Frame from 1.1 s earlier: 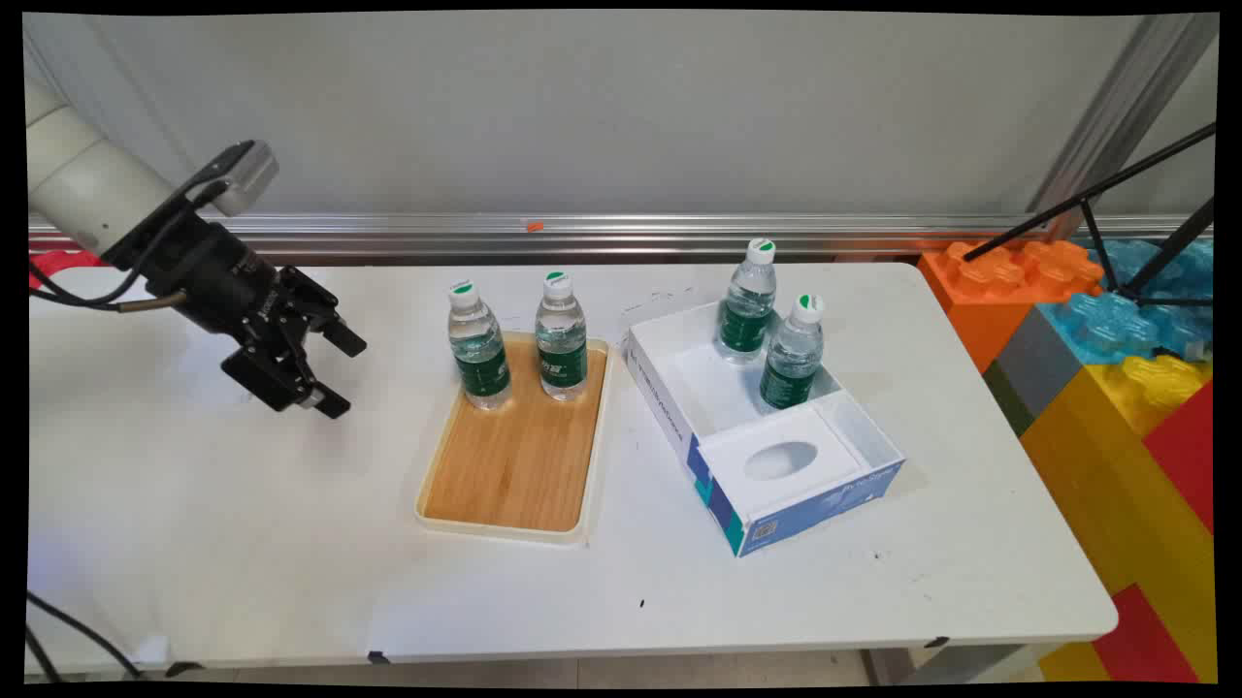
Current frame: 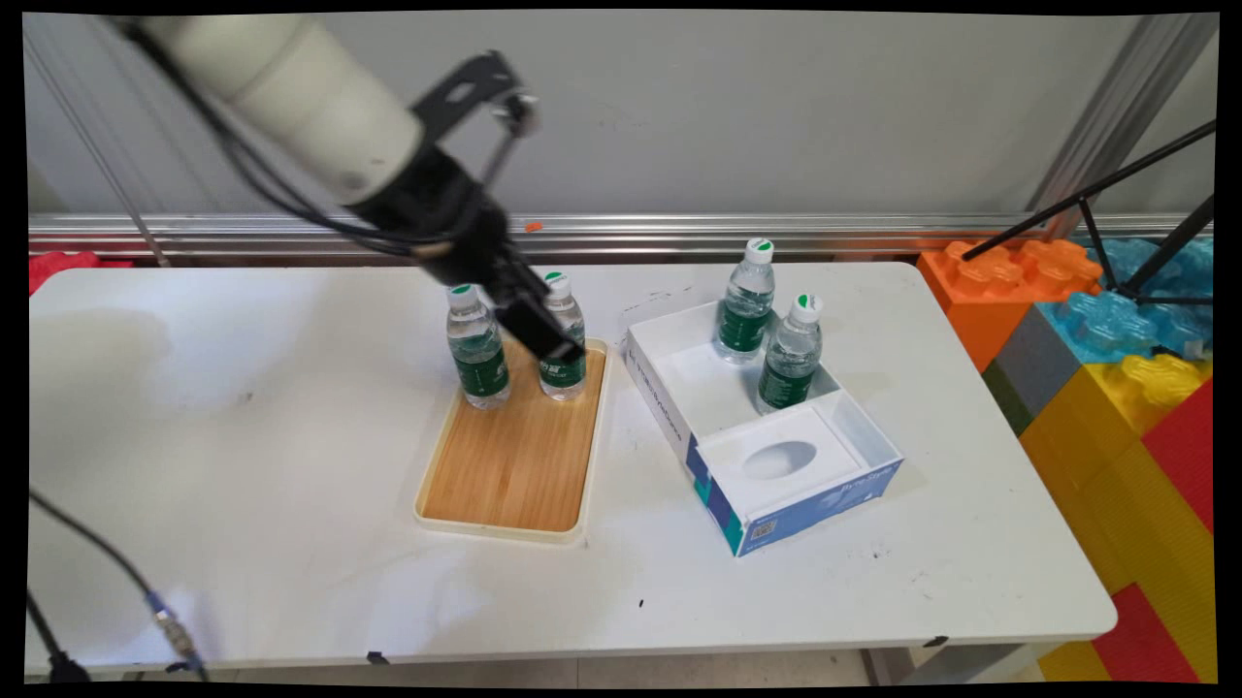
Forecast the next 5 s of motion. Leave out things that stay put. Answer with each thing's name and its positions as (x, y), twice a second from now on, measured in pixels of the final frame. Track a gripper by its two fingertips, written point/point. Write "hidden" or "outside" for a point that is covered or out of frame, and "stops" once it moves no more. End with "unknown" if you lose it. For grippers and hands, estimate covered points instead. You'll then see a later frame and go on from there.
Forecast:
clear water bottle with green label: (790, 359) (790, 359) (790, 359) (790, 359) (790, 359) (790, 358) (788, 355) (781, 338) (773, 291) (765, 245) (639, 266)
black two-finger gripper: (576, 357)/(549, 295) (657, 370)/(630, 316) (722, 387)/(698, 337) (774, 390)/(750, 342) (808, 384)/(783, 337) (823, 379)/(797, 331) (822, 372)/(799, 330) (813, 351)/(796, 317) (806, 301)/(792, 266) (800, 250)/(788, 215) (667, 276)/(661, 234)

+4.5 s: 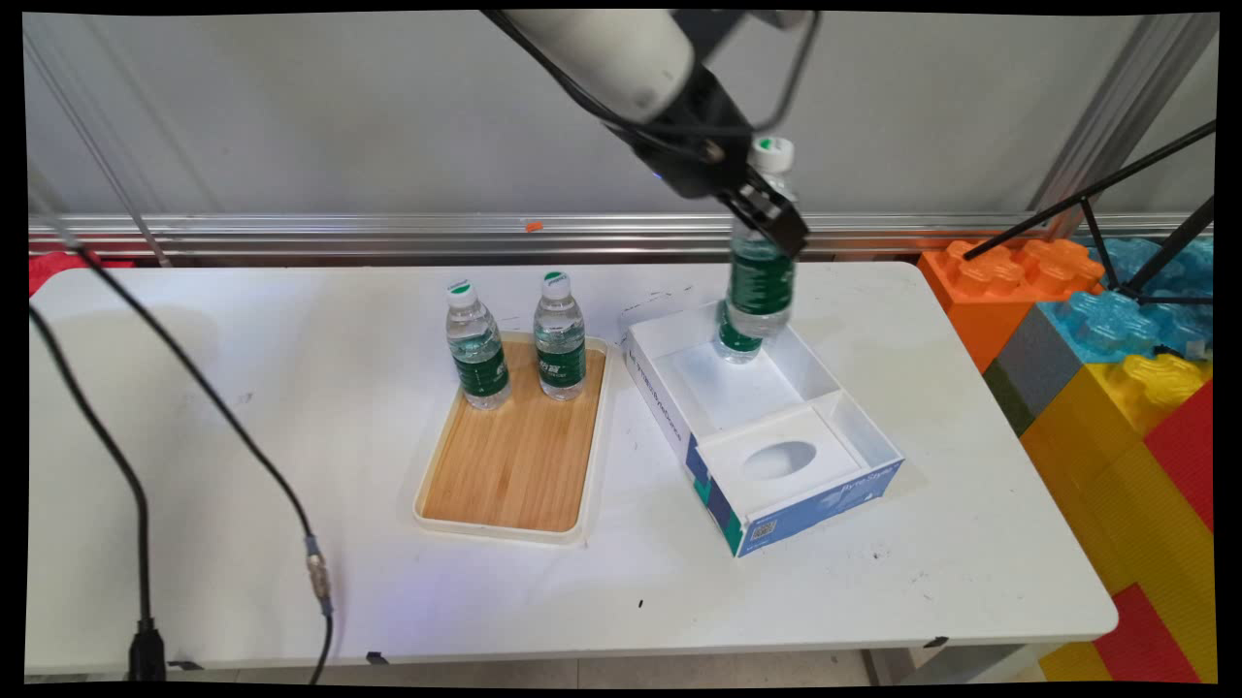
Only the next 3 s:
clear water bottle with green label: (765, 242) (630, 268) (521, 305) (505, 364) (535, 394) (546, 403) (551, 407)
black two-finger gripper: (800, 246)/(788, 211) (657, 278)/(652, 236) (541, 320)/(543, 273) (524, 382)/(528, 335) (552, 414)/(554, 368) (561, 423)/(563, 378) (565, 427)/(567, 382)

